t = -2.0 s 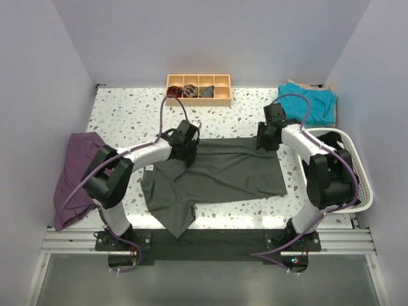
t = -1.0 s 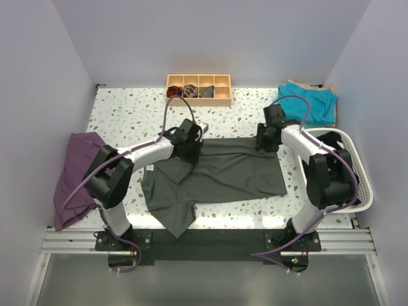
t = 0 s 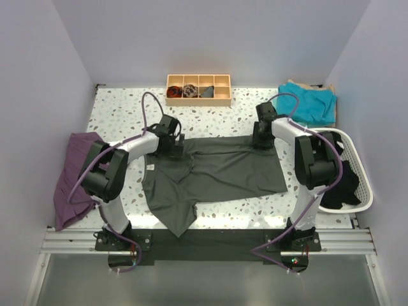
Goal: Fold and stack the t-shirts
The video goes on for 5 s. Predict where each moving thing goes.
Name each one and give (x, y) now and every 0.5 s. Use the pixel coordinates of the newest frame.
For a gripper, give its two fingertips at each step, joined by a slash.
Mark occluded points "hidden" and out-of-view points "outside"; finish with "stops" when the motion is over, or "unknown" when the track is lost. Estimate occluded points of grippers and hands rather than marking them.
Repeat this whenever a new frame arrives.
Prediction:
dark grey t-shirt: (208, 175) (206, 158) (206, 158) (206, 158) (206, 158) (206, 158) (206, 158) (206, 158) (206, 158) (207, 157) (209, 155)
robot's left gripper: (157, 154)/(177, 157) (154, 136)/(173, 138) (152, 127)/(173, 130) (160, 177)/(180, 178) (159, 188)/(176, 186) (163, 203)/(179, 201) (161, 209)/(176, 207) (174, 205)/(174, 205) (170, 202)/(170, 202) (163, 197)/(163, 197) (162, 189)/(162, 189)
robot's right gripper: (256, 147)/(264, 148) (260, 138)/(268, 140) (264, 135)/(273, 138) (269, 176)/(280, 180) (271, 179)/(282, 185) (271, 183)/(282, 189) (270, 182)/(281, 189) (271, 182)/(282, 188) (276, 180)/(276, 180) (280, 177)/(280, 177) (278, 167)/(278, 167)

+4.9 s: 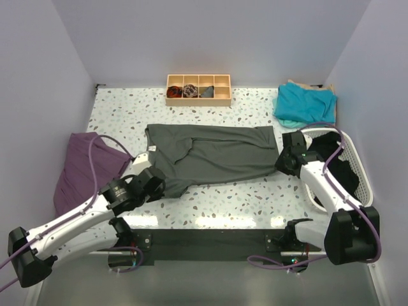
dark grey t-shirt: (208, 156) (211, 152) (211, 149) stops
robot's left gripper: (161, 190)/(161, 190) (163, 169)/(163, 169) (166, 148)/(166, 148) (166, 140)/(166, 140) (167, 133)/(167, 133) (160, 131)/(177, 130) (154, 143)/(172, 140) (167, 144)/(181, 142) (178, 147)/(189, 144) (175, 155)/(189, 152) (174, 156)/(187, 152)
robot's right gripper: (279, 168)/(279, 168) (275, 159)/(275, 159) (272, 149)/(272, 149) (274, 145)/(274, 145) (274, 147)/(274, 147) (273, 139)/(283, 142) (207, 145)/(217, 144) (203, 147)/(214, 144) (230, 132)/(244, 130) (235, 136)/(249, 135) (235, 136)/(249, 135)

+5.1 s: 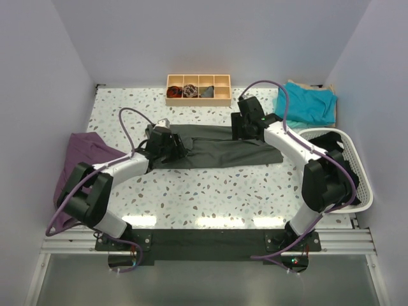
robot's left gripper: (175, 156)/(187, 152) (179, 155)/(185, 153) (180, 155)/(182, 155) (185, 140)/(186, 140) (190, 130)/(197, 129) (181, 128)/(192, 127) (176, 141)/(188, 140) (181, 133)/(193, 132) (177, 130)/(189, 129) (171, 129)/(183, 128) (172, 139)/(184, 137)
robot's right gripper: (235, 136)/(249, 135) (236, 136)/(250, 135) (236, 138)/(250, 137) (236, 138)/(250, 137) (238, 141)/(252, 140) (239, 142)/(253, 141) (239, 142)/(252, 141) (239, 143)/(252, 142) stops

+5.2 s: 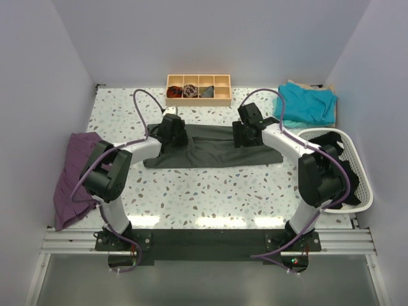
dark grey t-shirt: (212, 147) (212, 147) (212, 147) (212, 147) (215, 150) (219, 160) (221, 166) (222, 167) (221, 166) (222, 166) (224, 165)
robot's left gripper: (173, 140)/(185, 138) (178, 133)/(190, 131) (179, 134)/(191, 133) (176, 137)/(188, 135) (180, 138)/(192, 136) (201, 127)/(211, 128) (225, 131)/(233, 134) (211, 141)/(222, 144) (207, 137)/(219, 140) (207, 137)/(219, 139) (205, 142)/(217, 145)
robot's right gripper: (238, 146)/(251, 144) (238, 149)/(252, 147) (243, 144)/(256, 143) (244, 140)/(257, 139) (246, 155)/(258, 156) (223, 191)/(235, 187) (207, 218)/(218, 210) (229, 171)/(246, 165) (229, 136)/(245, 135) (227, 127)/(242, 127) (233, 125)/(247, 124)

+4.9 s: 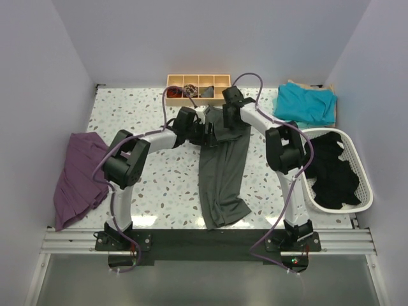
robot's left gripper: (206, 141)/(218, 143) (209, 150)/(223, 154) (194, 155)/(211, 158) (187, 153)/(205, 156) (187, 153)/(205, 156) (192, 162)/(208, 167) (190, 174)/(206, 180) (227, 126)/(238, 131) (227, 124)/(239, 129) (219, 117)/(233, 121) (223, 114)/(238, 119)
robot's right gripper: (232, 126)/(246, 125) (233, 117)/(247, 115) (226, 114)/(241, 112) (221, 146)/(236, 143) (229, 148)/(244, 144) (235, 148)/(251, 145) (245, 176)/(264, 176) (258, 148)/(278, 151) (252, 150)/(271, 152) (245, 154)/(264, 155) (236, 174)/(253, 171)

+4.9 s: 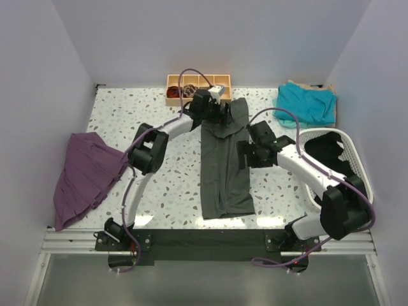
dark grey t-shirt: (226, 159) (226, 159) (226, 159) (225, 159) (225, 159) (225, 159) (225, 159) (225, 161) (225, 159) (226, 148) (226, 143)
robot's left gripper: (219, 116)/(234, 121) (218, 124)/(233, 131) (203, 194)/(217, 203) (191, 204)/(204, 211) (196, 208)/(207, 214) (198, 214)/(204, 217) (206, 213)/(207, 213) (200, 214)/(200, 214) (199, 210)/(199, 210) (209, 178)/(209, 178) (208, 152)/(208, 152)
robot's right gripper: (239, 168)/(256, 166) (231, 203)/(247, 196) (237, 207)/(256, 205) (240, 206)/(258, 209) (240, 209)/(257, 212) (237, 208)/(249, 211) (237, 209)/(249, 211) (244, 214)/(244, 214) (241, 208)/(241, 208) (240, 176)/(241, 176) (241, 158)/(242, 157)

